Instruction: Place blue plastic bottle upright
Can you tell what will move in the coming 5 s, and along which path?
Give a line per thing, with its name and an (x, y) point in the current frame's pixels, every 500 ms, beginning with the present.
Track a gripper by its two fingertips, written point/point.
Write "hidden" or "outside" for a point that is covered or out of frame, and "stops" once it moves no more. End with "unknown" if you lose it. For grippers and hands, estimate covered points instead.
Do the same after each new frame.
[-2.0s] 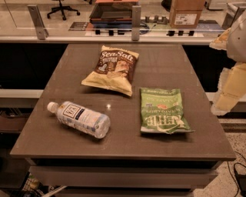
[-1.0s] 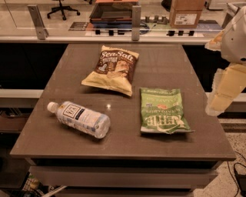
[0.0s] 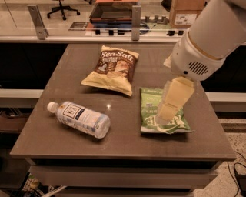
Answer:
robot gripper with yellow fingers: (161, 122)/(165, 63) (139, 128)/(148, 67) (116, 135)/(130, 71) (97, 139)/(112, 73) (86, 137)/(100, 73) (77, 136)/(92, 72) (68, 134)/(86, 73) (69, 133)/(95, 76) (68, 135)/(101, 84) (61, 143)/(99, 95) (60, 145)/(91, 105)

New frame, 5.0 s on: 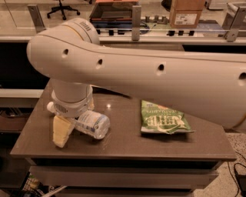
clear plastic bottle with blue label: (80, 120) (78, 122) (78, 123) (77, 122) (80, 115) (85, 105) (86, 94) (78, 87) (71, 85) (69, 91) (70, 92)
robot gripper with yellow fingers: (60, 145)/(91, 105) (68, 138)/(86, 110) (71, 134)/(84, 113) (71, 133)/(84, 112) (74, 127)/(86, 105) (79, 118)/(90, 96) (79, 108)/(89, 85) (74, 101)/(83, 77) (67, 100)/(76, 72) (63, 105)/(74, 78) (61, 105)/(74, 79)

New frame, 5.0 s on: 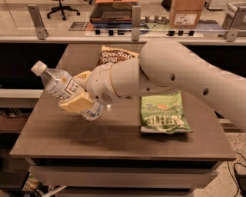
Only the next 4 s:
clear plastic bottle with blue label: (70, 92) (68, 86) (63, 83) (58, 83) (53, 88) (54, 90) (55, 92) (53, 93) (51, 93)
robot gripper with yellow fingers: (61, 105)/(74, 79) (59, 100)/(72, 75) (54, 97)/(67, 72) (48, 97)/(63, 73) (43, 100)/(58, 77) (43, 103)/(59, 82) (43, 104)/(60, 84) (41, 106)/(58, 84) (39, 110)/(55, 84)

